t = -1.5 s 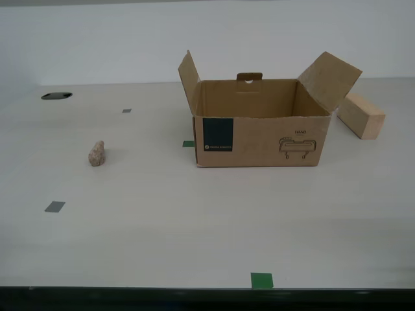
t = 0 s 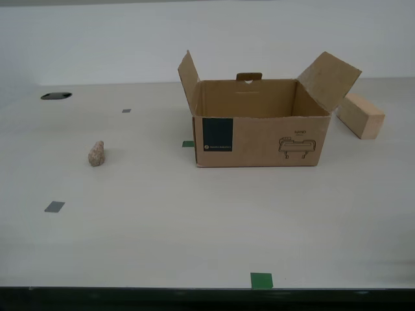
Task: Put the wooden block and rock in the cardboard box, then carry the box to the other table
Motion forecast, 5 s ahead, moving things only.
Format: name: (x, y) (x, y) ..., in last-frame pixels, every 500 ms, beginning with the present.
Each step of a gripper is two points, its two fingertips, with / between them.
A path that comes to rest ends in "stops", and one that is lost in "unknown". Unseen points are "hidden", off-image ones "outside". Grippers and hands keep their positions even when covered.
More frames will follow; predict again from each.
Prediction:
left gripper: outside outside outside outside outside outside outside outside outside (0, 54)/(27, 48) (14, 94)/(62, 89)

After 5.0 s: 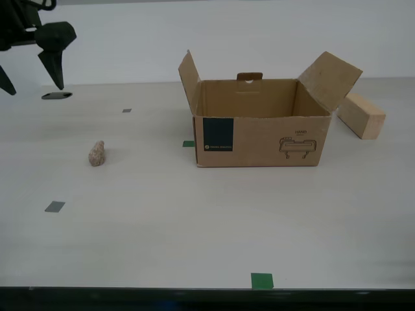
left gripper: (14, 94)/(62, 89) (31, 119)/(74, 115) (47, 117)/(88, 115) (49, 118)/(90, 115) (51, 119)/(92, 116) (59, 115)/(100, 112) (67, 111)/(108, 108) (75, 110)/(116, 108) (78, 133)/(119, 128) (74, 149)/(115, 144) (73, 154)/(115, 148)
right gripper: outside (405, 13)/(414, 16) (393, 29)/(414, 32) (376, 58)/(405, 61) (359, 86)/(395, 89) (349, 96)/(384, 97) (340, 105)/(373, 105) (335, 111)/(366, 110) stops

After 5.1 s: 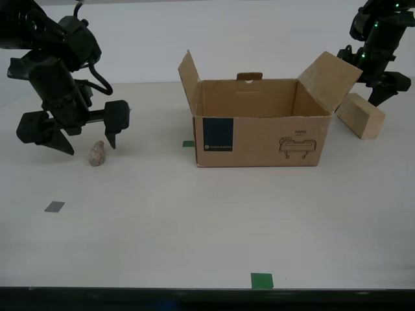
left gripper: (73, 154)/(115, 148) (75, 162)/(115, 157) (79, 165)/(119, 160) (84, 162)/(124, 156) (83, 164)/(124, 156) (83, 164)/(124, 157) (87, 160)/(126, 153) (88, 158)/(123, 151) (88, 159)/(118, 154) (85, 160)/(115, 155) (89, 157)/(107, 155)
right gripper: (335, 111)/(366, 110) (335, 111)/(367, 111) (335, 111)/(367, 111) (335, 113)/(367, 112) (336, 119)/(369, 118) (337, 125)/(372, 123) (336, 124)/(370, 122) (336, 124)/(370, 122) (336, 124)/(370, 122) (337, 124)/(370, 121) (342, 124)/(366, 118)

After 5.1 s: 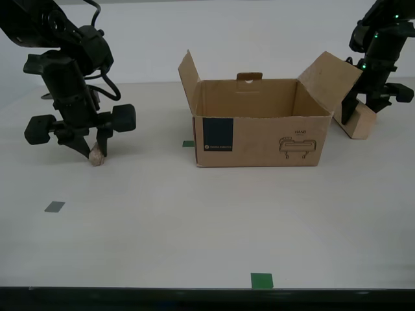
small speckled rock: (97, 154) (97, 147) (96, 141) (99, 66) (118, 0) hidden hidden hidden hidden (230, 8) (232, 18)
light wooden block: (354, 117) (356, 107) (359, 97) (374, 62) (393, 12) hidden hidden hidden hidden (318, 0) (312, 15)
left gripper: (90, 157)/(105, 155) (89, 149)/(105, 149) (88, 142)/(104, 142) (91, 64)/(108, 67) (110, 0)/(126, 0) outside outside outside outside (237, 6)/(233, 1) (238, 19)/(235, 12)
right gripper: (343, 124)/(366, 117) (344, 114)/(368, 107) (346, 105)/(370, 97) (360, 70)/(387, 61) (379, 16)/(409, 9) outside outside outside outside outside (293, 9)/(299, 8)

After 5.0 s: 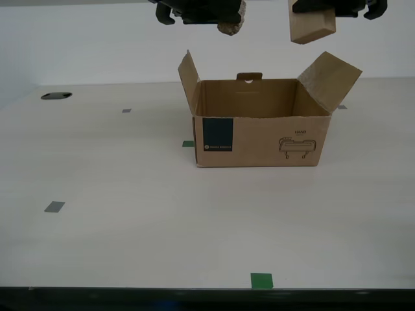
small speckled rock: (232, 19) (229, 32) (229, 30) (229, 30) (229, 30) hidden hidden hidden hidden hidden hidden
light wooden block: (312, 16) (310, 23) (307, 34) (299, 64) (292, 93) (285, 113) (279, 129) (273, 145) (271, 149) stops
open cardboard box: (261, 118) (261, 118) (261, 118) (261, 118) (261, 118) (261, 121) (260, 125) (259, 129) stops
left gripper: (238, 20)/(235, 13) (235, 34)/(232, 25) (235, 33)/(232, 25) (235, 33)/(232, 25) (235, 34)/(232, 25) outside outside outside outside outside outside
right gripper: (293, 9)/(299, 8) (292, 18)/(298, 16) (291, 18)/(299, 17) (290, 17)/(303, 20) (289, 17)/(307, 23) outside outside outside outside outside outside

